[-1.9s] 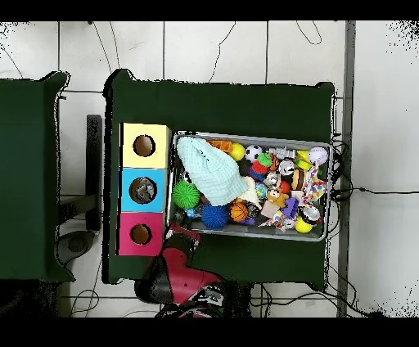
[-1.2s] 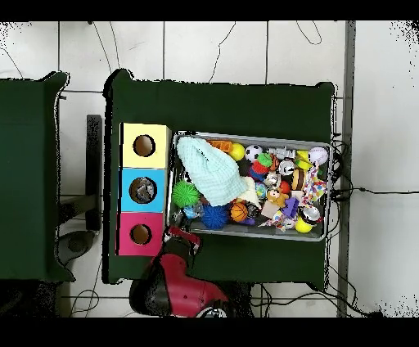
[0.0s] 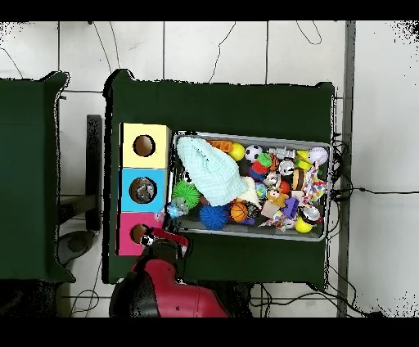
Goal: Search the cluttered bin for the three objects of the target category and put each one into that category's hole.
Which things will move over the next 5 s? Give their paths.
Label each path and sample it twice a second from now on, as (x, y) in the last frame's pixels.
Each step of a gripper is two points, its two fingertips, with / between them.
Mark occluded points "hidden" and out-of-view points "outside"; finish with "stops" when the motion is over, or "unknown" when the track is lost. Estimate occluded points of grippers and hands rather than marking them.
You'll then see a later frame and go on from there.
blue toy in clear plastic wrapper: (174, 210) (155, 217) (146, 219) (141, 221) (142, 215) (139, 207) (132, 202) (129, 200) (130, 201) (129, 202) (128, 205)
gripper: (176, 219)/(176, 219) (157, 225)/(157, 225) (147, 229)/(147, 229) (142, 230)/(142, 230) (144, 226)/(144, 226) (144, 216)/(144, 216) (136, 211)/(136, 211) (132, 211)/(132, 211) (132, 212)/(132, 212) stops

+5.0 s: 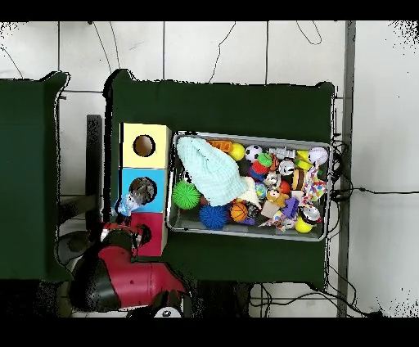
blue toy in clear plastic wrapper: (128, 205) (137, 211) (146, 213) (144, 221) (148, 226) (158, 224) (186, 213) (192, 211) stops
gripper: (131, 215)/(131, 215) (139, 221)/(139, 221) (151, 221)/(151, 221) (145, 229)/(145, 229) (141, 231)/(141, 231) (151, 227)/(151, 227) (149, 227)/(149, 227) (150, 229)/(150, 229) (151, 231)/(151, 231) (144, 251)/(144, 251) (146, 238)/(146, 238)

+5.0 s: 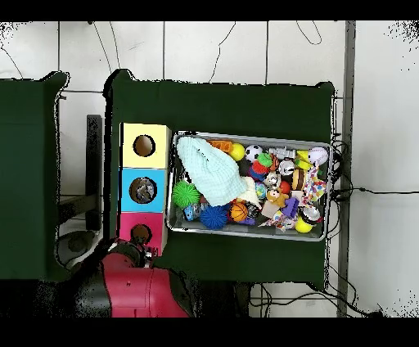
gripper: (146, 238)/(146, 238) (181, 208)/(181, 208) (195, 199)/(195, 199) (191, 199)/(191, 199) (198, 208)/(198, 208) (222, 229)/(222, 229) (208, 239)/(208, 239) (196, 250)/(196, 250) (190, 251)/(190, 251) (189, 258)/(189, 258) (186, 261)/(186, 261)

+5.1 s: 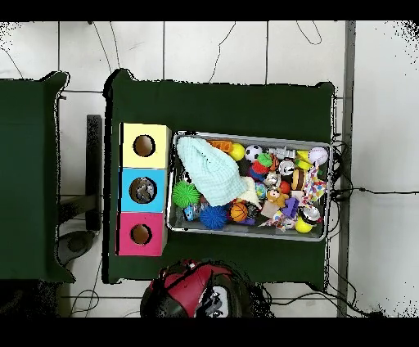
gripper: (186, 260)/(186, 260) (182, 260)/(182, 260) (184, 258)/(184, 258) (187, 250)/(187, 250) (191, 242)/(191, 242) (191, 239)/(191, 239) (190, 237)/(190, 237) (192, 234)/(192, 234) stops

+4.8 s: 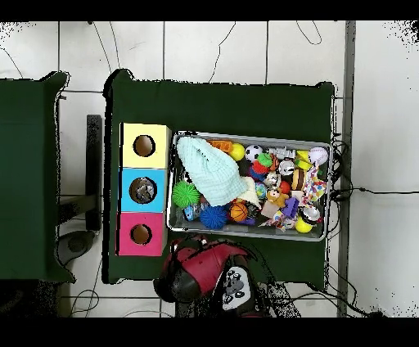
gripper: (195, 234)/(195, 234) (189, 223)/(189, 223) (186, 213)/(186, 213) (183, 214)/(183, 214) (180, 219)/(180, 219) (176, 221)/(176, 221) (177, 220)/(177, 220) (189, 209)/(189, 209) (197, 204)/(197, 204) (192, 211)/(192, 211) (194, 216)/(194, 216)

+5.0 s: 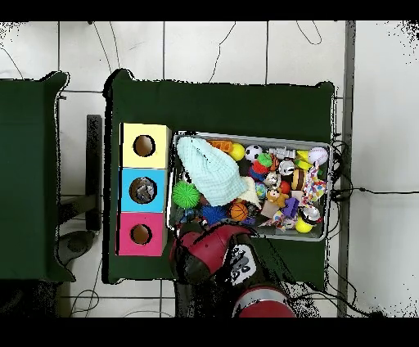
gripper: (194, 216)/(194, 216) (194, 217)/(195, 217) (189, 220)/(200, 216) (189, 221)/(200, 216) (189, 220)/(200, 216) (187, 220)/(198, 215) (187, 218)/(198, 212) (189, 214)/(198, 208) stops

